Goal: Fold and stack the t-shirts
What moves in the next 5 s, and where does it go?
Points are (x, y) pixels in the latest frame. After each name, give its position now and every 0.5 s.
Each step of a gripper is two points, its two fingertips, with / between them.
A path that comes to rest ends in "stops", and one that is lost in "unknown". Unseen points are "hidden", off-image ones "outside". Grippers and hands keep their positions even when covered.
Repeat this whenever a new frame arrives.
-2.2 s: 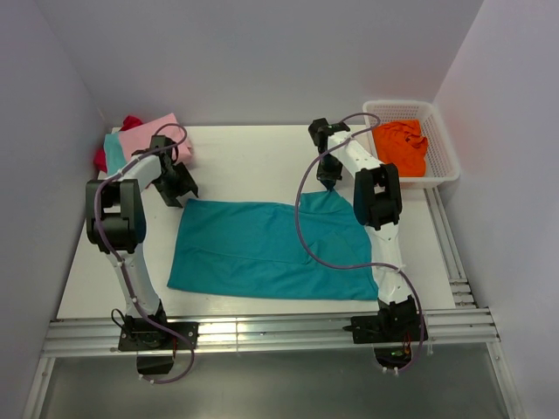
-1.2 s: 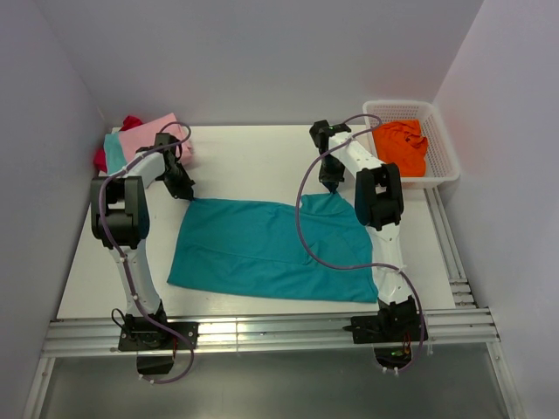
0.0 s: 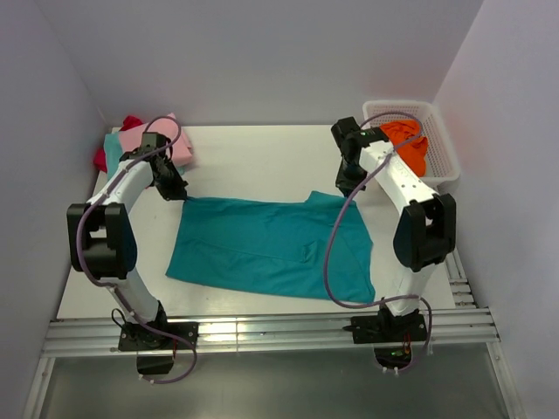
teal t-shirt: (276, 246) (275, 258) (274, 259) (273, 261) (273, 261) (220, 227) (193, 198) (192, 196) (200, 194) (215, 194) (229, 197)
robot's left gripper: (187, 197)/(187, 197) (182, 214)/(182, 214) (168, 231)/(190, 218) (166, 219)/(187, 206) (166, 209)/(185, 198) (161, 205)/(180, 194) (156, 206)/(175, 194) (163, 231)/(179, 222) (190, 240)/(205, 234) (248, 232)/(262, 230) (261, 204)/(290, 198)
robot's right gripper: (348, 196)/(348, 196) (347, 234)/(347, 234) (332, 266)/(363, 275) (333, 264)/(362, 272) (344, 288)/(344, 288) (294, 222)/(294, 222) (263, 145)/(291, 153) (244, 230)/(273, 231) (274, 237)/(303, 239) (312, 235)/(340, 243) (311, 237)/(339, 245)

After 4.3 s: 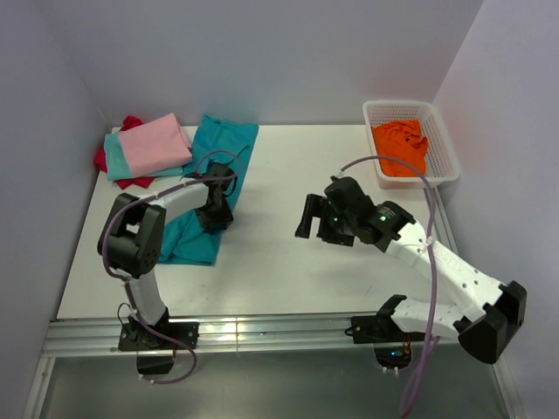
teal t-shirt: (208, 192) (222, 195) (237, 198) (244, 195) (248, 191) stops
robot's left gripper: (213, 233)/(226, 228) (263, 236)/(281, 234) (212, 214)/(241, 201) (198, 284)/(224, 269) (222, 262)/(248, 252) (263, 246)/(291, 247) (220, 224)/(249, 212) (216, 261)/(242, 250) (231, 264)/(254, 253) (244, 259)/(251, 256) (243, 260)/(251, 257)
robot's right gripper: (297, 233)/(326, 238) (315, 238)/(343, 246) (303, 239)/(331, 245) (298, 240)/(326, 246) (299, 239)/(326, 244) (306, 244)/(334, 248) (296, 239)/(324, 244) (291, 234)/(318, 238) (293, 237)/(319, 242) (296, 244)/(320, 248) (288, 236)/(307, 240)

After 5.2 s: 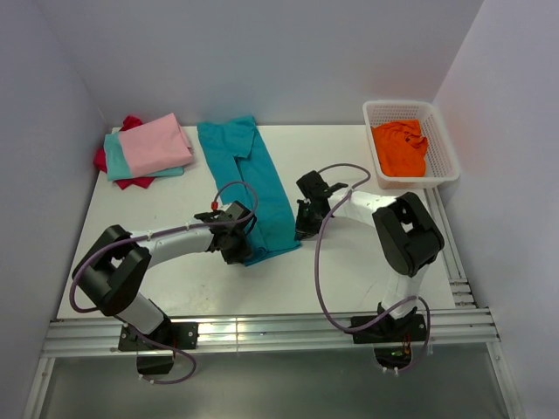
teal t-shirt: (250, 189) (263, 199) (273, 208) (272, 198) (271, 194) (271, 194) (271, 194) (271, 194) (271, 194) (274, 198) (281, 206)
robot's left gripper: (242, 261)/(249, 258) (240, 263)/(240, 263) (243, 266)/(243, 266) (240, 232)/(240, 232) (231, 198)/(243, 194) (208, 191)/(234, 179) (228, 251)/(254, 238) (246, 245)/(270, 232) (249, 249)/(272, 237) (257, 244)/(262, 242) (258, 245)/(258, 245)
robot's right gripper: (297, 238)/(297, 238) (311, 255)/(311, 255) (319, 262)/(319, 262) (312, 236)/(312, 236) (291, 186)/(304, 188) (300, 206)/(328, 211) (304, 228)/(329, 233) (307, 226)/(318, 228) (312, 228)/(312, 228) (312, 230)/(312, 230) (318, 244)/(318, 244)

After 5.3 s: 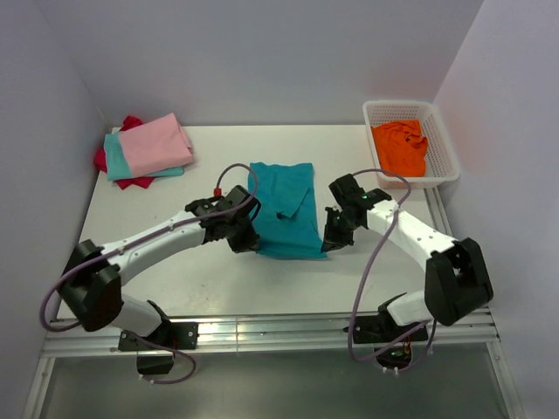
teal t-shirt: (285, 210) (281, 210) (278, 202) (276, 196) (276, 196) (282, 196) (241, 168) (194, 138) (168, 131) (162, 137) (162, 137)
robot's left gripper: (258, 247)/(258, 247) (256, 226)/(256, 226) (233, 159)/(254, 143) (216, 195)/(237, 179) (237, 195)/(255, 181) (256, 189)/(257, 189) (242, 148)/(242, 148) (177, 112)/(177, 112) (131, 123)/(131, 122) (115, 174)/(128, 152) (118, 148)/(138, 125)
robot's right gripper: (323, 249)/(323, 249) (323, 226)/(323, 226) (289, 153)/(314, 162) (314, 202)/(341, 211) (328, 220)/(357, 228) (338, 224)/(368, 233) (340, 229)/(370, 238) (343, 243)/(374, 251) (342, 242)/(373, 250) (340, 242)/(371, 250) (330, 233)/(360, 241)

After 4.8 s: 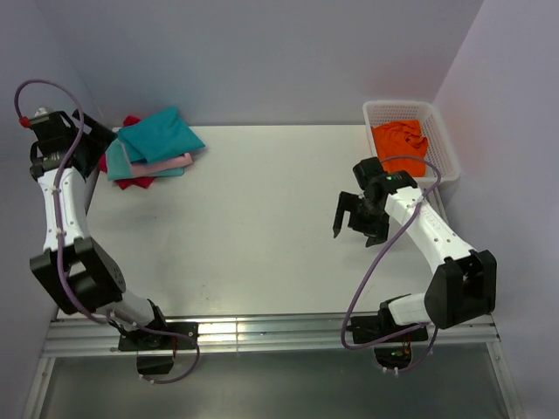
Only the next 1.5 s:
robot's left gripper: (99, 160)/(116, 135) (125, 165)/(148, 143) (130, 168)/(154, 147) (130, 166)/(155, 146)
robot's right gripper: (336, 236)/(365, 244) (328, 227)/(357, 233) (332, 223)/(362, 230) (334, 222)/(365, 228)

